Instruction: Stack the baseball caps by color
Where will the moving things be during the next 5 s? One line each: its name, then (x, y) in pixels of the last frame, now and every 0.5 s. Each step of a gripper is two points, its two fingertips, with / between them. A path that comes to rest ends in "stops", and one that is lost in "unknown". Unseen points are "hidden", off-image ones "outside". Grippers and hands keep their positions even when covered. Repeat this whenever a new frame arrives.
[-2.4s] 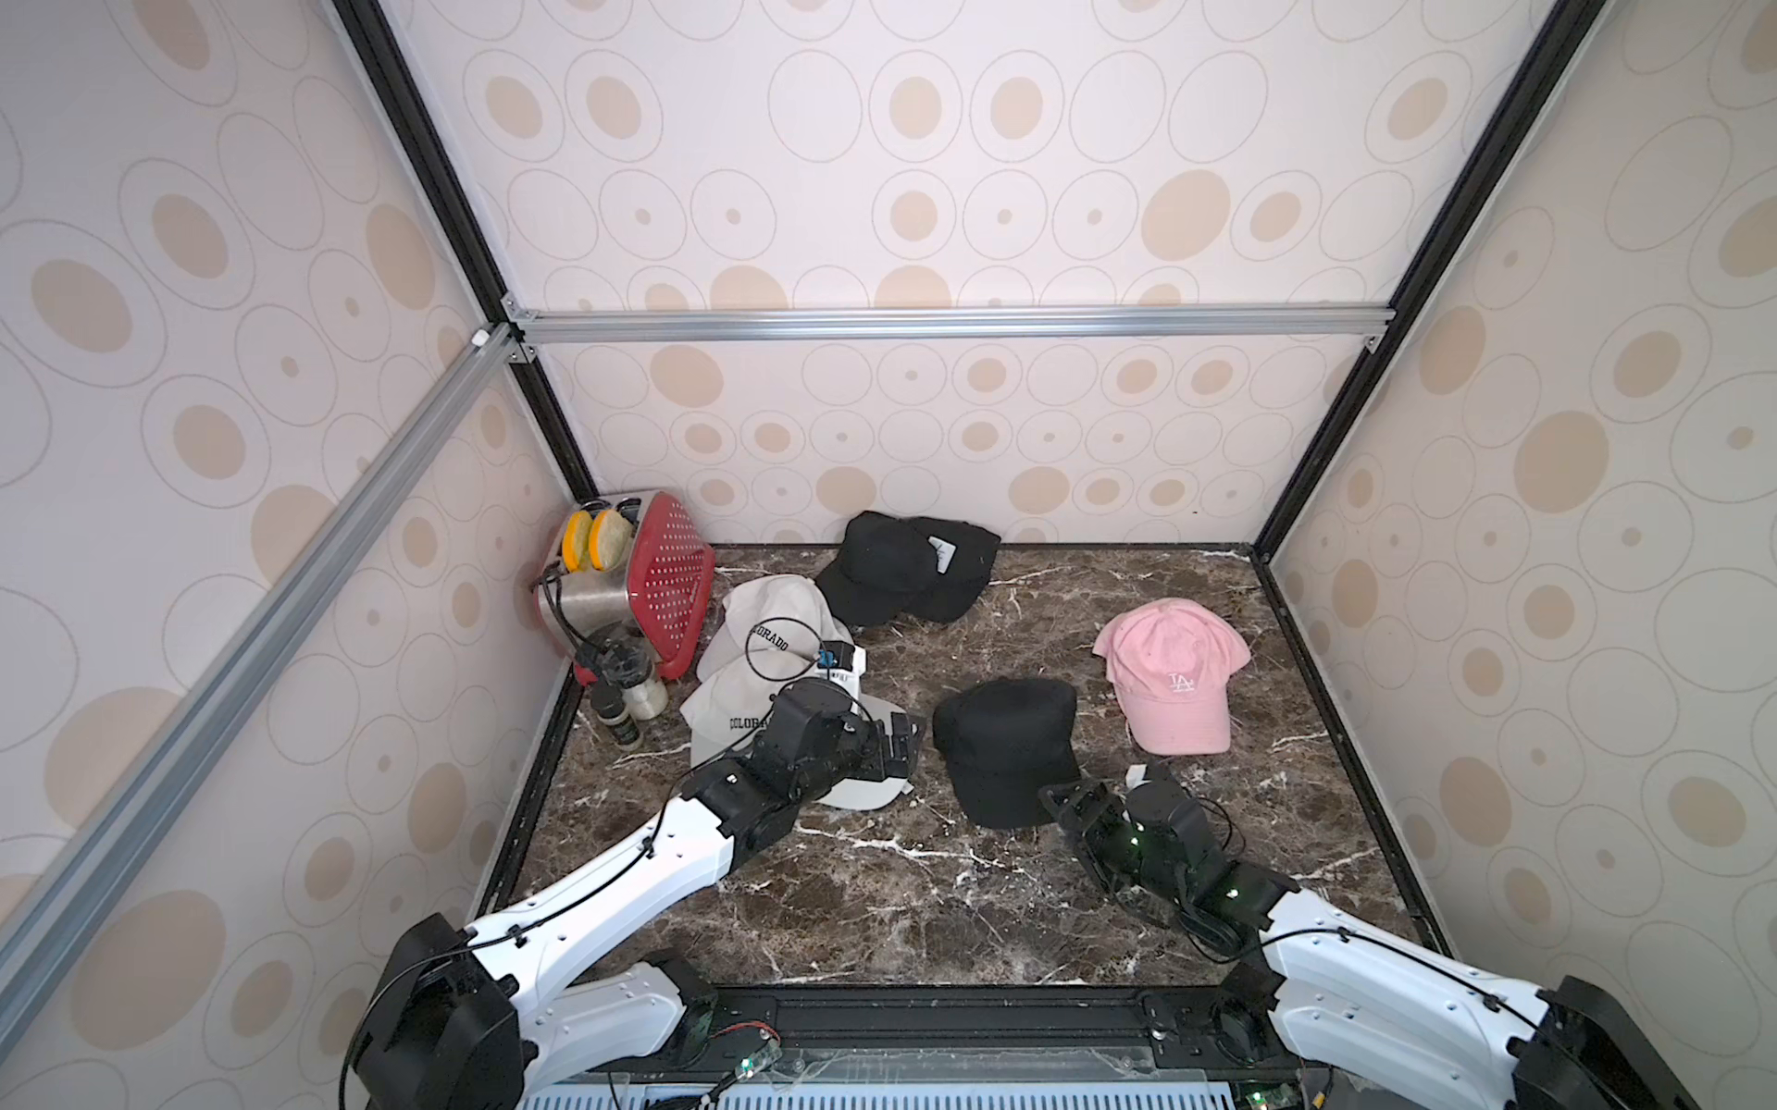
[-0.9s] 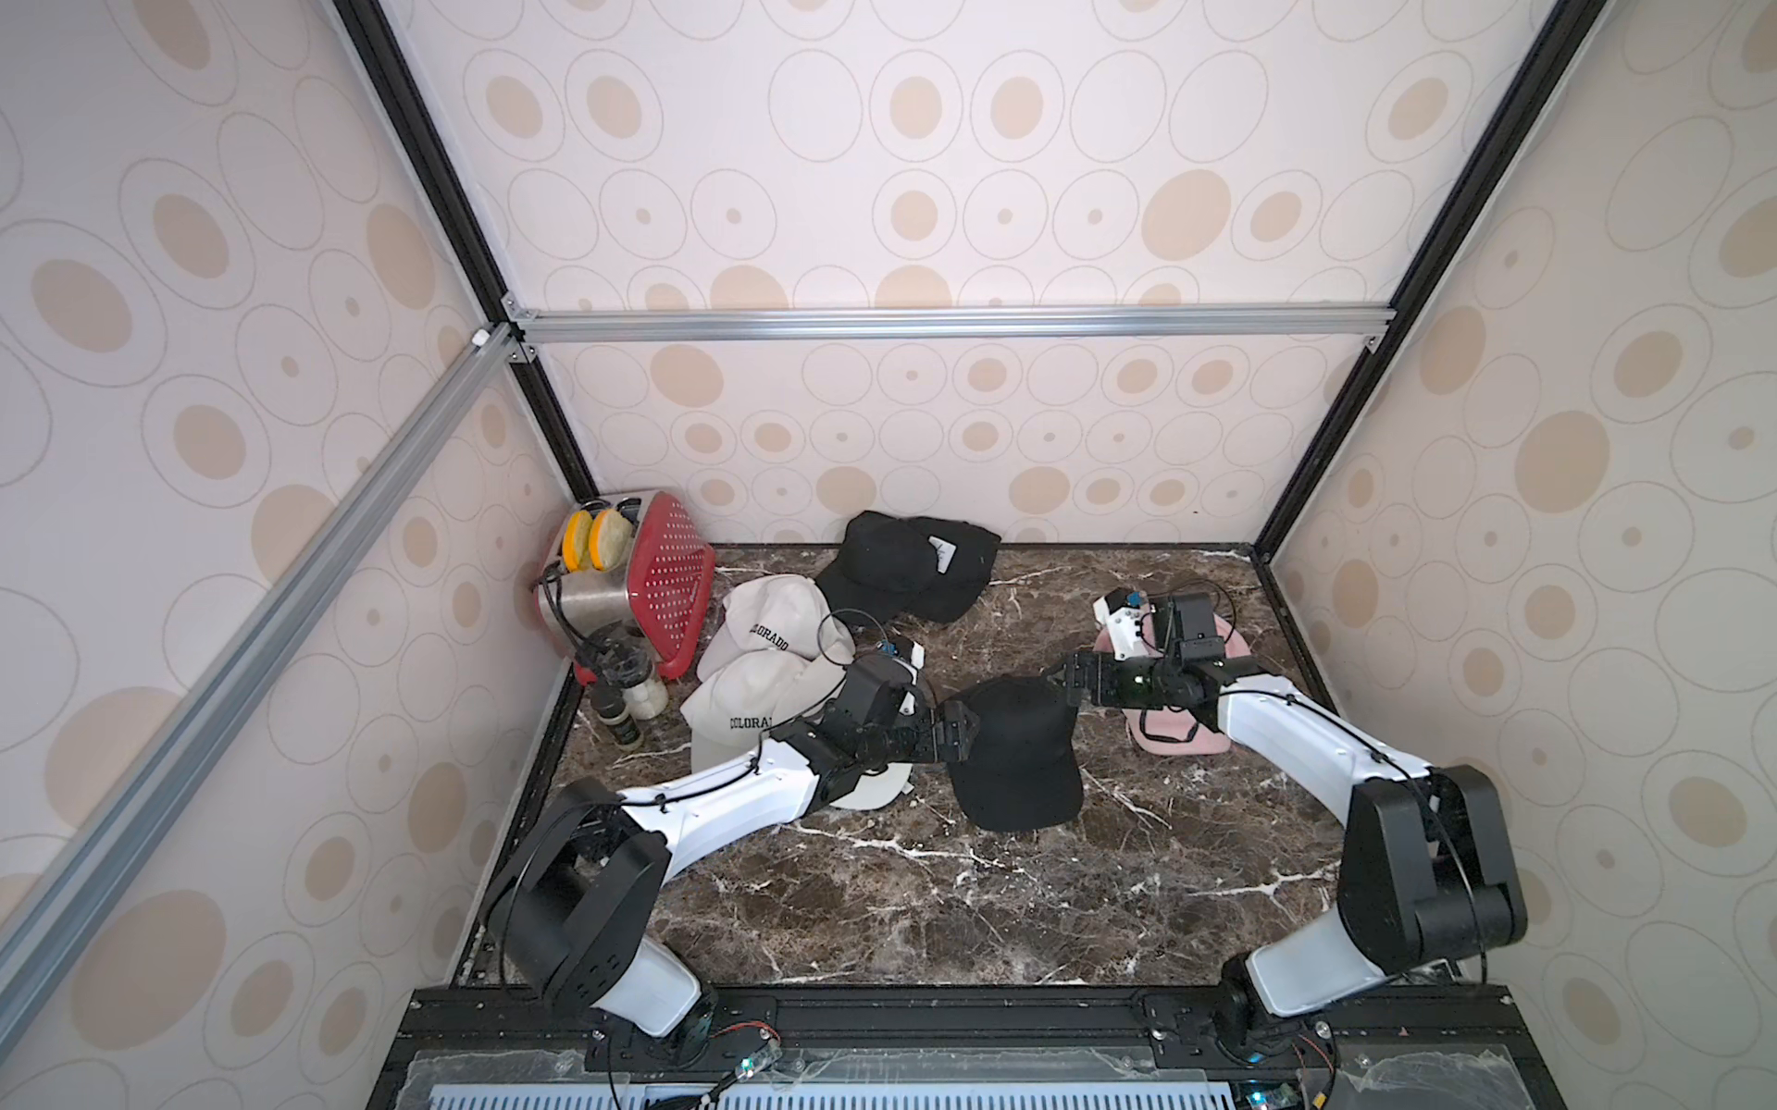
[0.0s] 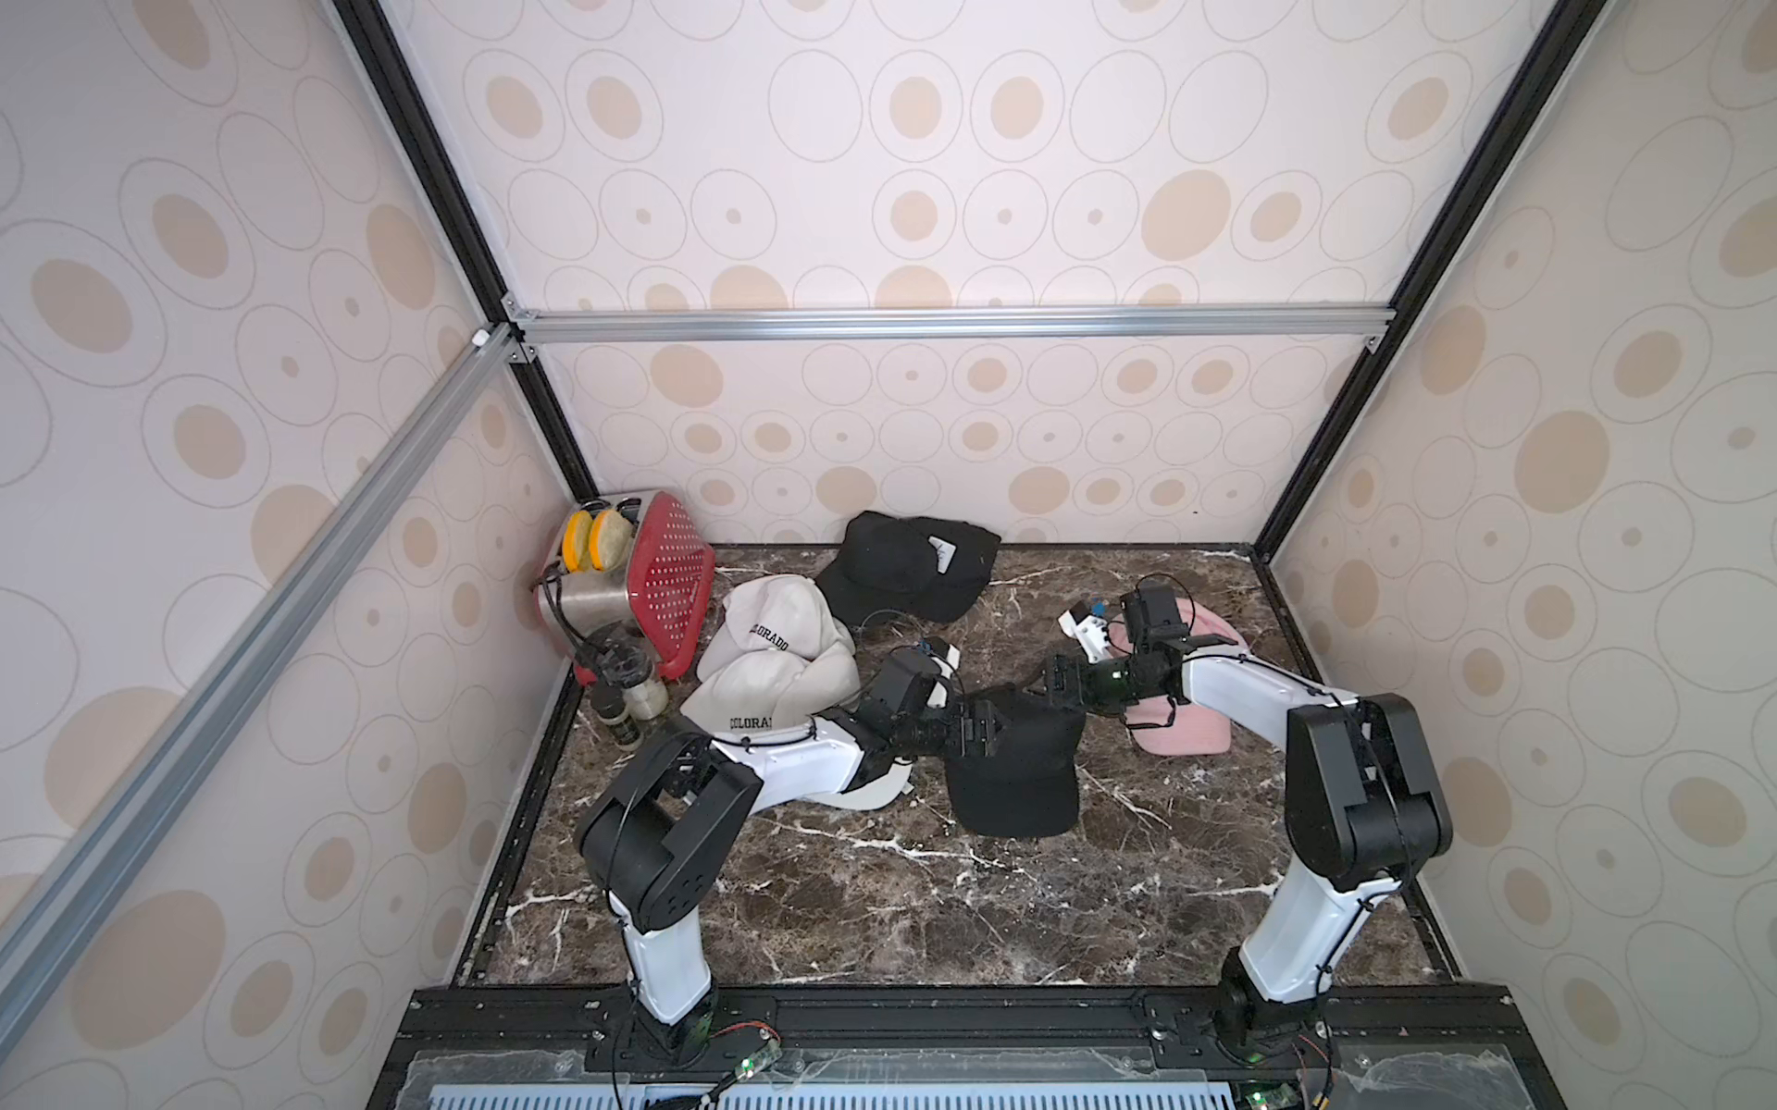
plain black cap: (1013, 760) (1027, 774) (1022, 783) (1024, 783) (1028, 789) (1023, 797) stops
robot's left gripper: (954, 727)/(1010, 727) (961, 762)/(1015, 762) (959, 773)/(1013, 775) (942, 816)/(998, 819) (964, 832)/(1016, 837) (957, 832)/(1012, 838) (946, 833)/(1003, 840) (929, 816)/(989, 829) (884, 658)/(956, 668) (898, 620)/(959, 610) (888, 628)/(936, 597)
robot's right gripper: (1018, 693)/(1061, 702) (1021, 703)/(1064, 712) (1028, 711)/(1073, 722) (1052, 706)/(1107, 717) (1036, 717)/(1085, 731) (1038, 725)/(1087, 742) (1027, 723)/(1076, 739) (1063, 688)/(1123, 698) (1075, 695)/(1130, 699) (1076, 710)/(1132, 712) (1078, 729)/(1137, 729)

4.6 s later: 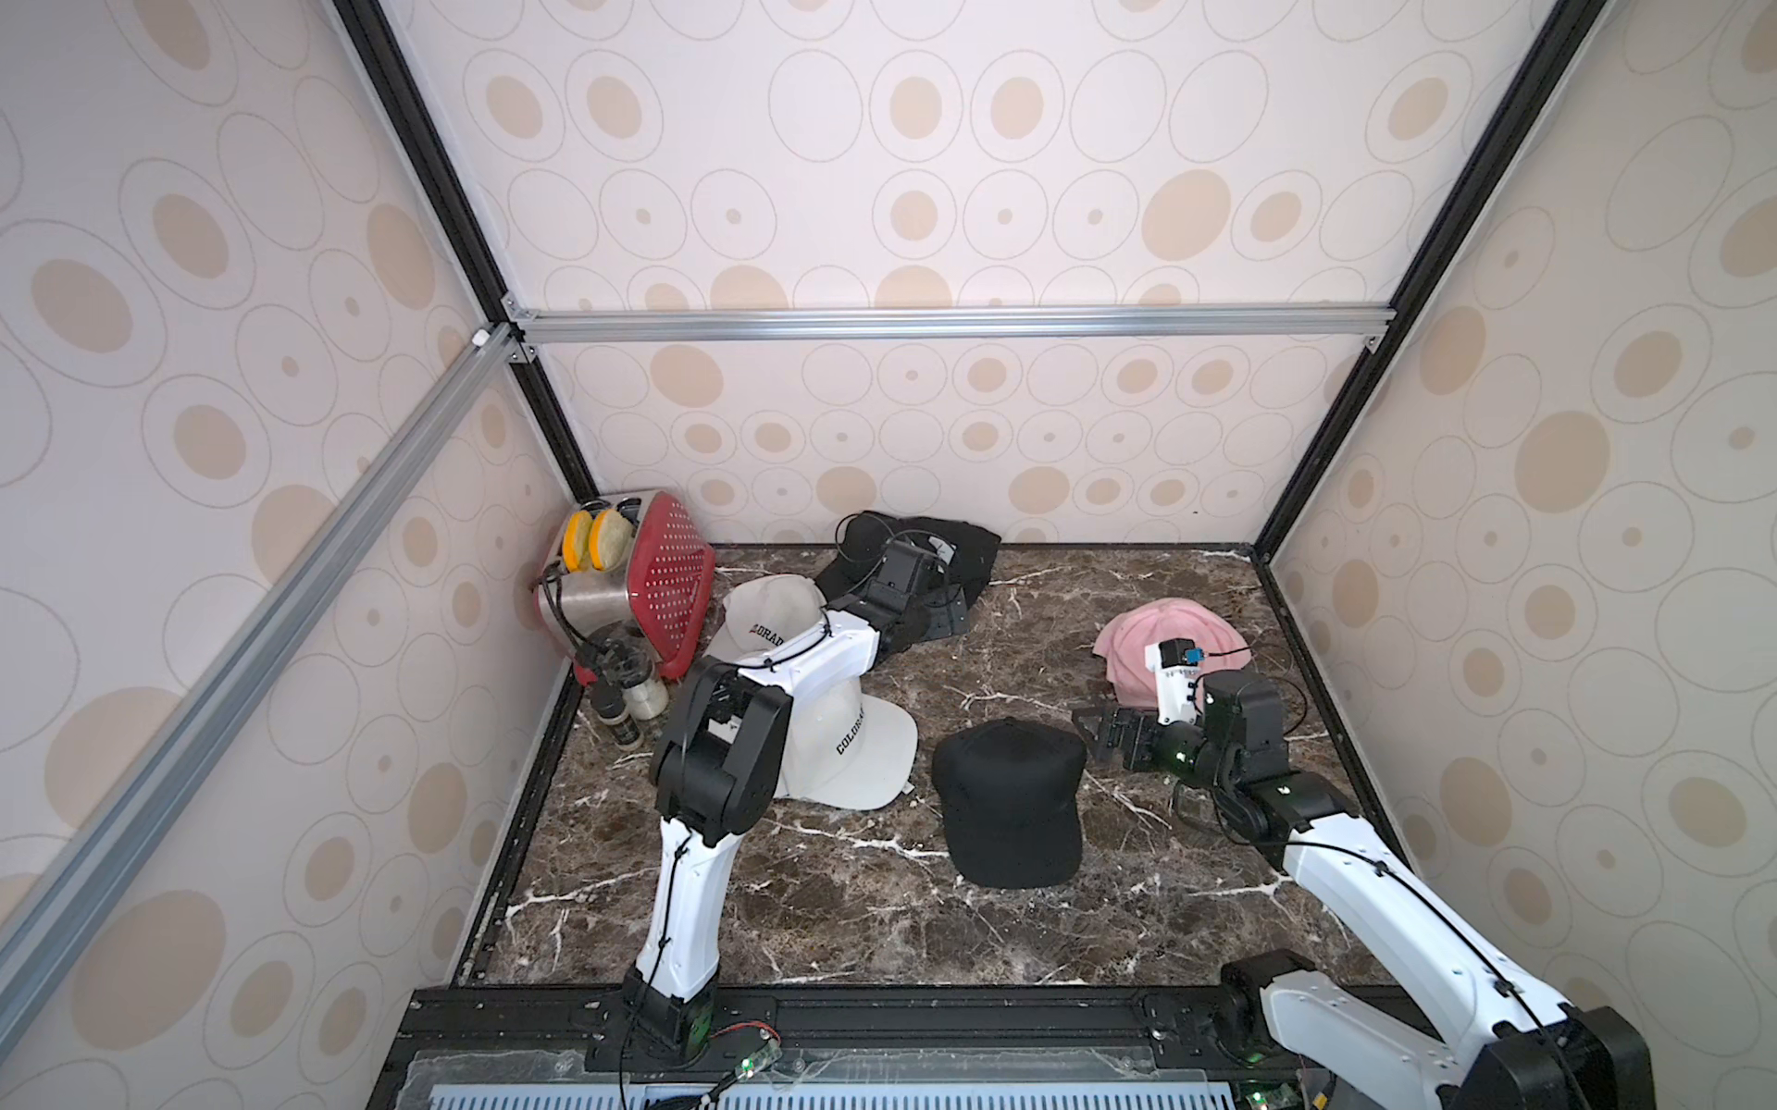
plain black cap: (877, 569) (877, 569) (877, 563) (877, 561) (884, 554) (905, 537) (928, 517) (950, 525) (970, 540) (998, 548) (1012, 549)
robot's left gripper: (904, 619)/(963, 606) (880, 629)/(926, 596) (859, 624)/(898, 590) (856, 617)/(882, 589) (879, 576)/(881, 574) (889, 560)/(891, 557) (915, 546)/(916, 544) (964, 605)/(966, 604) (966, 609)/(967, 608) (983, 610)/(984, 608) (996, 612)/(997, 610)
robot's right gripper: (1075, 714)/(1132, 716) (1079, 731)/(1138, 730) (1078, 734)/(1137, 733) (1075, 736)/(1133, 736) (1073, 736)/(1130, 735) (1074, 733)/(1132, 734) (1070, 686)/(1120, 691) (1052, 644)/(1073, 648) (1052, 618)/(1062, 622) (1029, 610)/(1038, 614) (1024, 598)/(1031, 600)

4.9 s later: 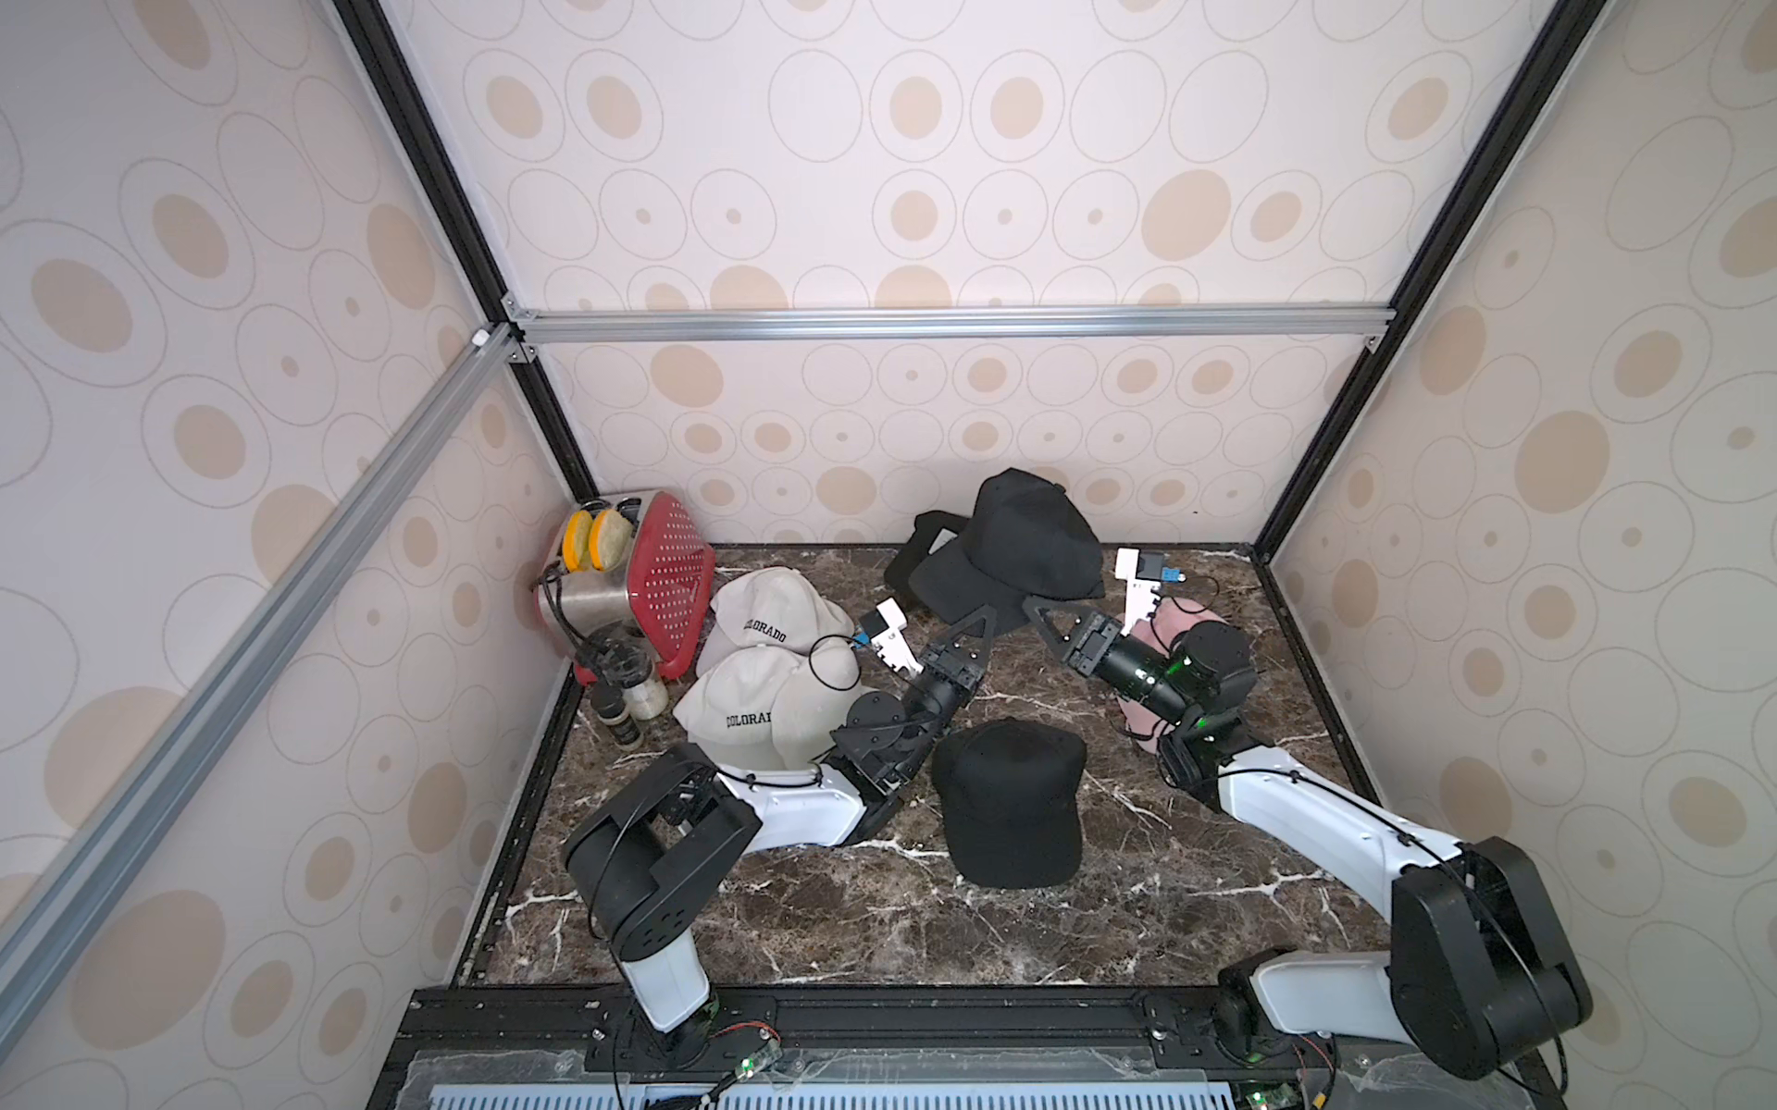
plain black cap: (1011, 549) (1019, 547) (1097, 586) (1069, 656) (1029, 715) (1005, 745) (1000, 754) (974, 755) (930, 752) (958, 819) (963, 830)
robot's left gripper: (994, 613)/(995, 611) (1003, 620)/(1008, 612) (955, 640)/(1009, 639) (899, 612)/(953, 668) (914, 637)/(916, 707) (933, 619)/(914, 693) (948, 667)/(928, 717) (942, 694)/(941, 696) (935, 716)/(935, 718) (946, 789)/(945, 792) (941, 816)/(939, 819)
robot's right gripper: (1025, 601)/(1033, 603) (1028, 598)/(1030, 598) (1104, 638)/(1108, 637) (1090, 696)/(1093, 694) (1064, 754)/(1064, 752) (1048, 790)/(1048, 787) (1041, 793)/(1040, 789) (1040, 792)/(1053, 770) (1088, 740)/(1145, 705) (1053, 749)/(1075, 686) (1036, 799)/(1034, 726)

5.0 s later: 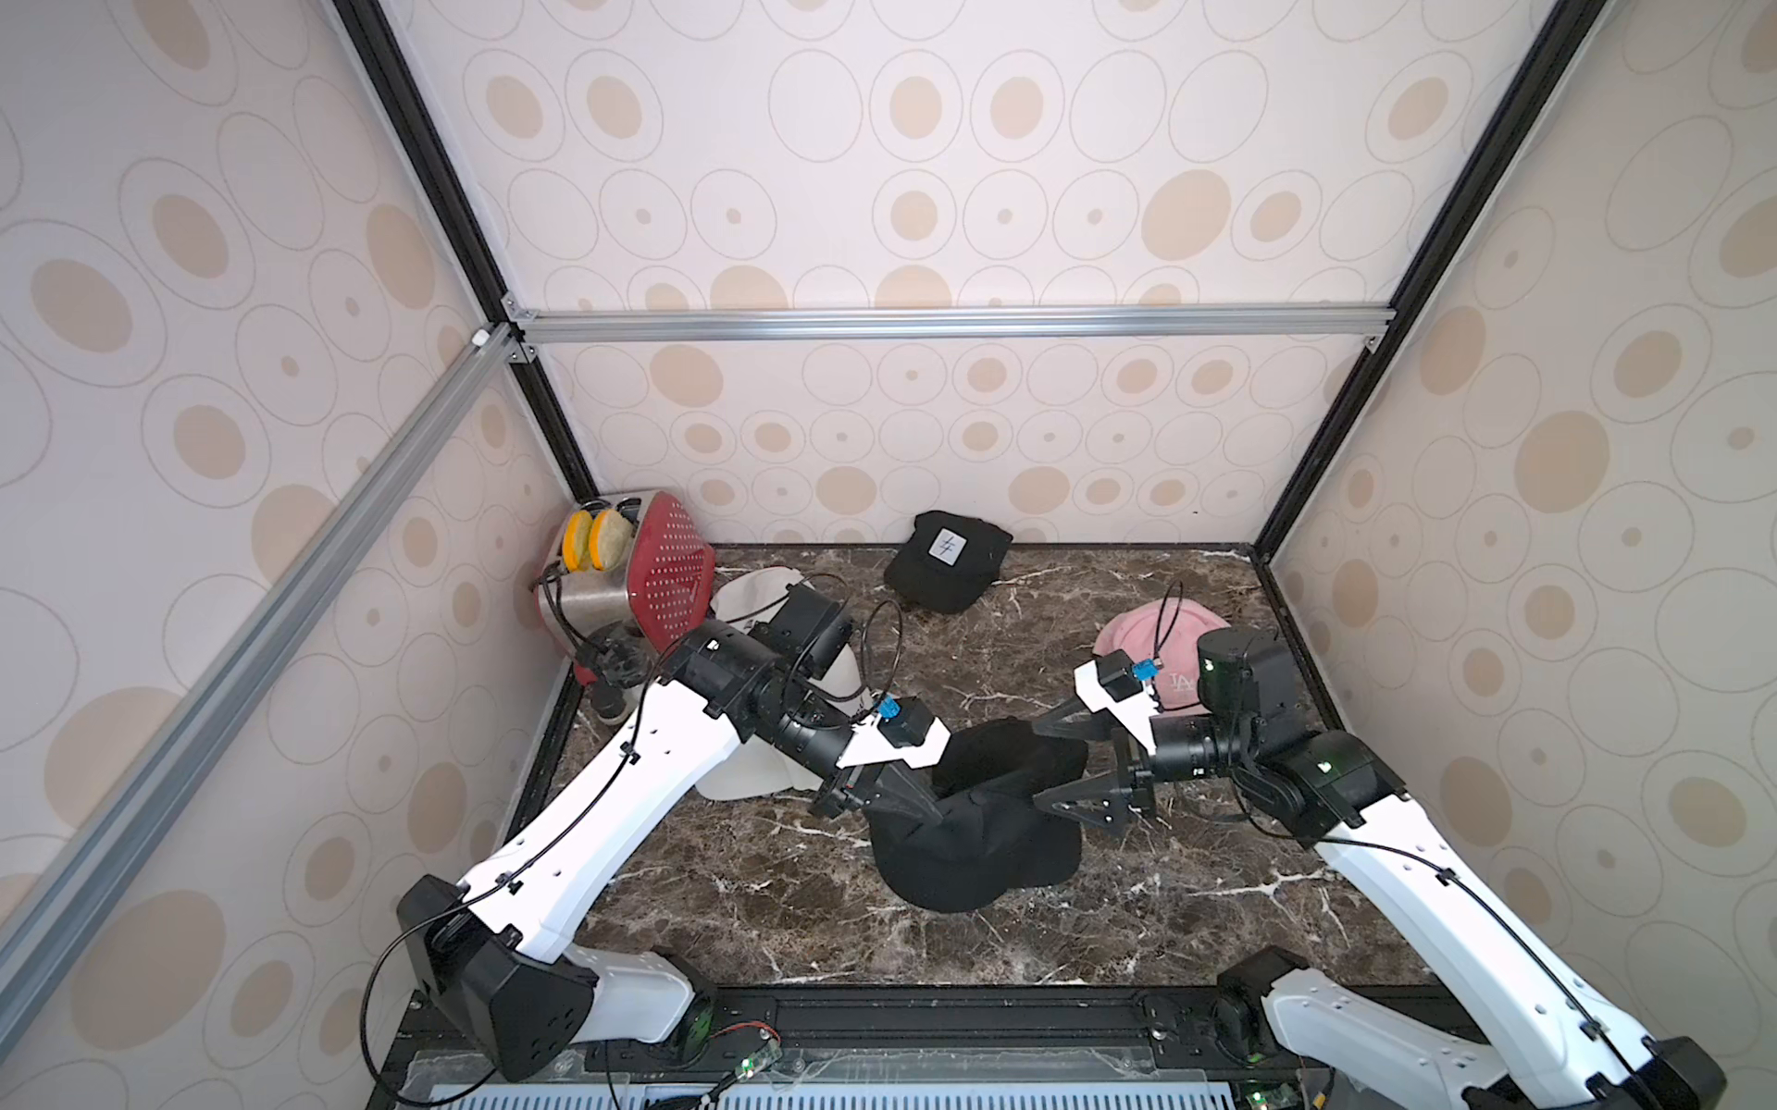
plain black cap: (963, 830) (955, 846) (953, 842) (944, 857) (961, 846) (1016, 830) (1025, 824) (1016, 796) (1013, 784) (1006, 776) (1005, 772)
robot's left gripper: (941, 816)/(939, 819) (940, 820)/(938, 823) (945, 807)/(944, 810) (937, 823)/(936, 826) (946, 807)/(944, 810) (988, 775)/(988, 777) (1002, 768)/(1003, 769) (1007, 746)/(1009, 747) (999, 727)/(1000, 728) (975, 724)/(981, 727) (946, 694)/(987, 710)
robot's right gripper: (1036, 799)/(1034, 726) (1027, 793)/(1022, 767) (1033, 814)/(1030, 758) (1015, 801)/(1010, 727) (1007, 809)/(1003, 791) (1044, 777)/(1046, 771) (1049, 776)/(1054, 772) (1044, 753)/(1051, 750) (1057, 719)/(1101, 708) (1046, 729)/(1094, 712) (1052, 764)/(1105, 752)

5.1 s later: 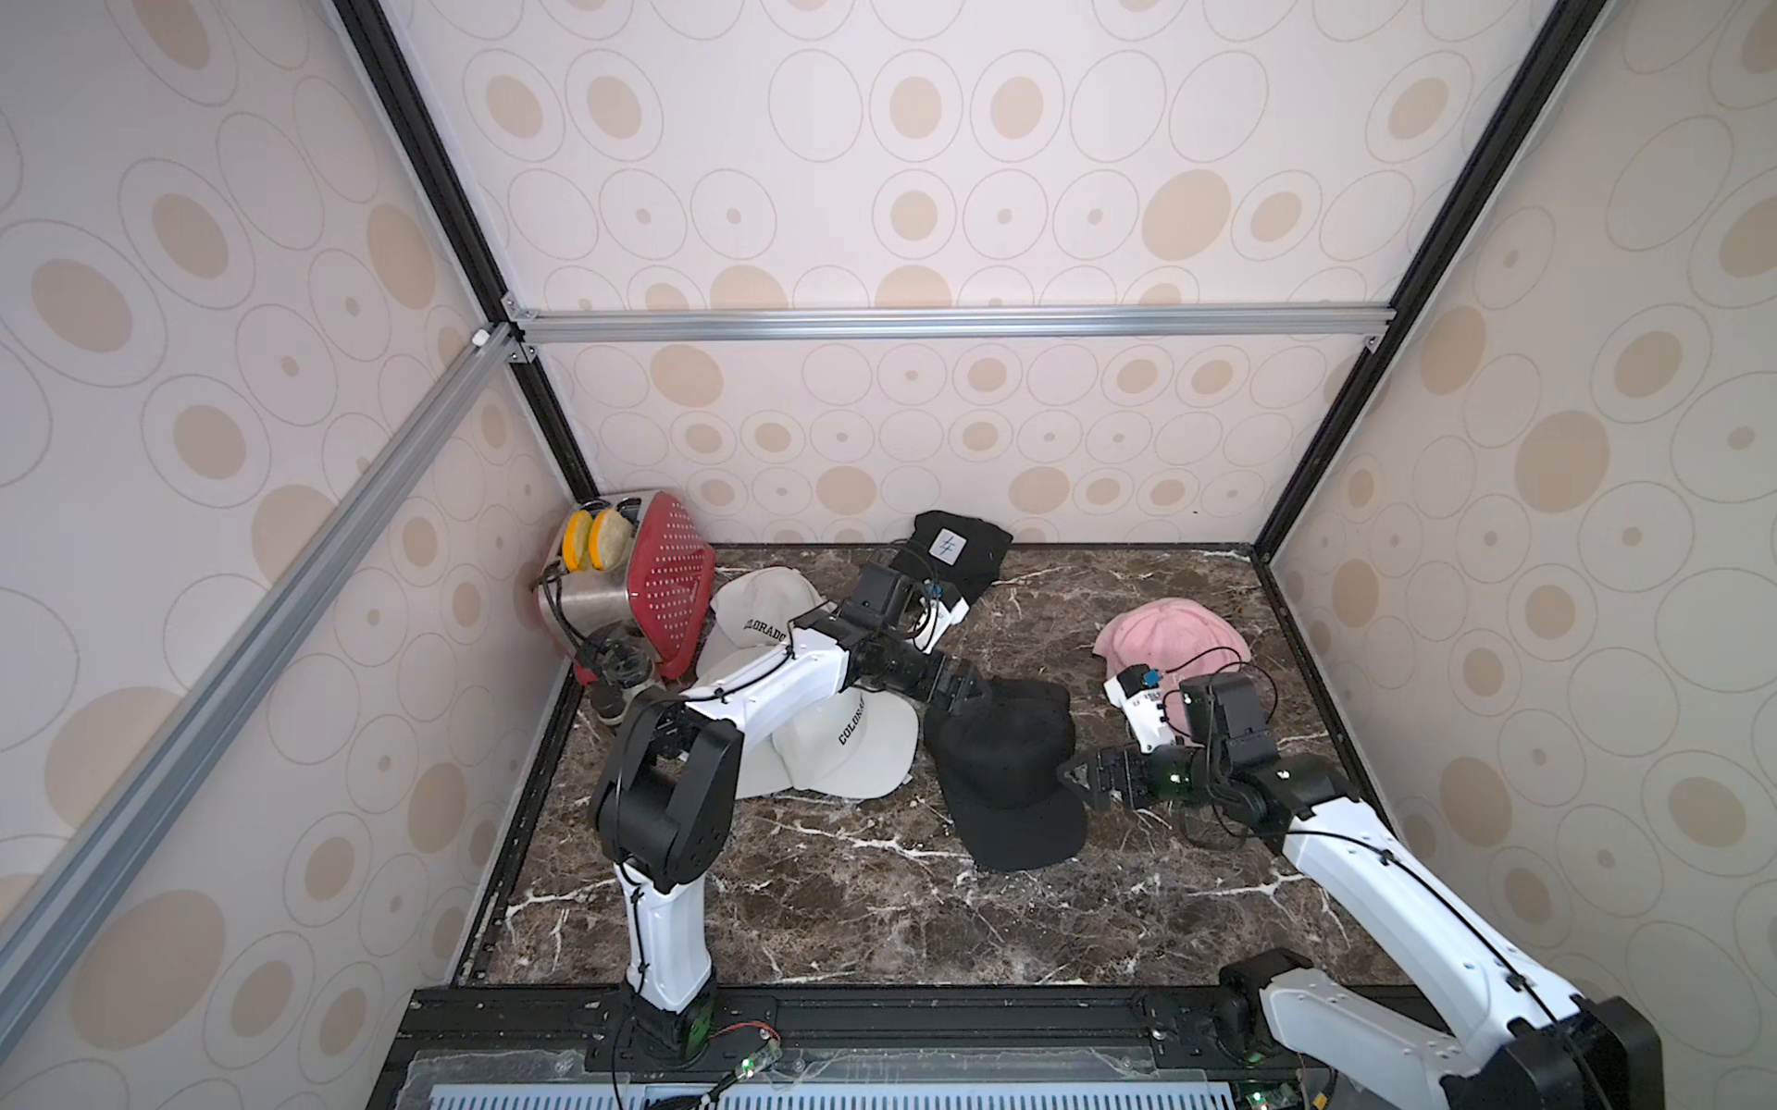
plain black cap: (1008, 783) (1005, 783) (1000, 773) (997, 769) (997, 762) stops
robot's left gripper: (941, 678)/(989, 695) (945, 664)/(998, 667) (960, 681)/(1009, 676) (963, 682)/(1011, 677) (965, 664)/(1015, 663) (945, 622)/(999, 628) (913, 592)/(975, 600) (882, 586)/(948, 594) (878, 593)/(941, 591) (880, 612)/(918, 580) (901, 594)/(921, 566)
robot's right gripper: (1060, 773)/(1114, 762) (1042, 882)/(1096, 871) (1006, 890)/(1053, 868) (1000, 879)/(1049, 854) (996, 874)/(1046, 849) (995, 871)/(1043, 845) (990, 872)/(1038, 846) (1007, 858)/(1055, 821) (1043, 715)/(1101, 707) (1068, 689)/(1129, 687) (1083, 700)/(1147, 698)

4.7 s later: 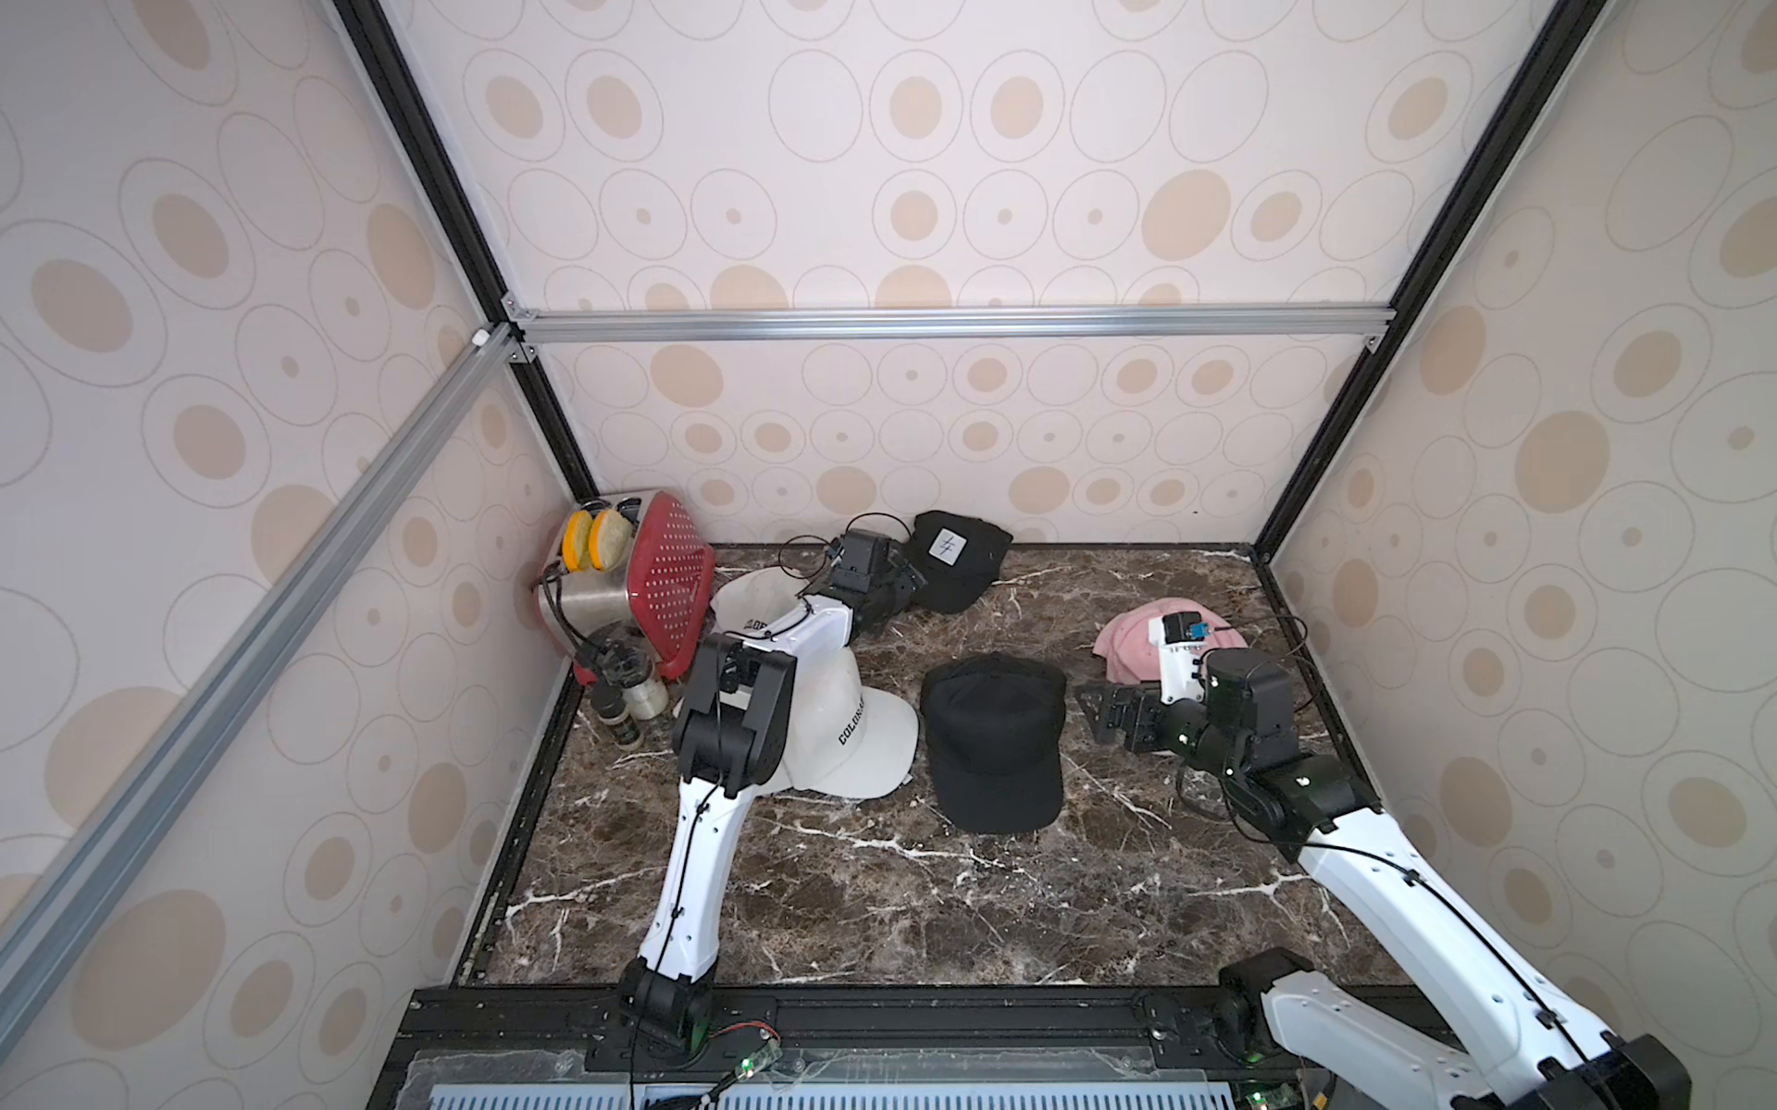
black cap with white patch: (947, 561) (955, 558) (963, 555) (950, 525) (926, 533) (915, 546) (962, 550) (994, 579) (1016, 596) stops
robot's left gripper: (891, 605)/(920, 572) (909, 590)/(922, 567) (921, 563)/(923, 559) (911, 541)/(912, 538) (879, 537)/(880, 534) (875, 581)/(875, 579) (913, 581)/(913, 579) (933, 602)/(933, 601) (945, 611)/(945, 611) stops
robot's right gripper: (1079, 690)/(1142, 687) (1085, 704)/(1150, 701) (1085, 706)/(1150, 703) (1079, 712)/(1142, 711) (1073, 659)/(1138, 659) (1033, 642)/(1074, 655) (1061, 575)/(1104, 578) (1059, 592)/(1096, 591) (1079, 584)/(1103, 580) (1083, 593)/(1091, 585) (1086, 584)/(1089, 581)

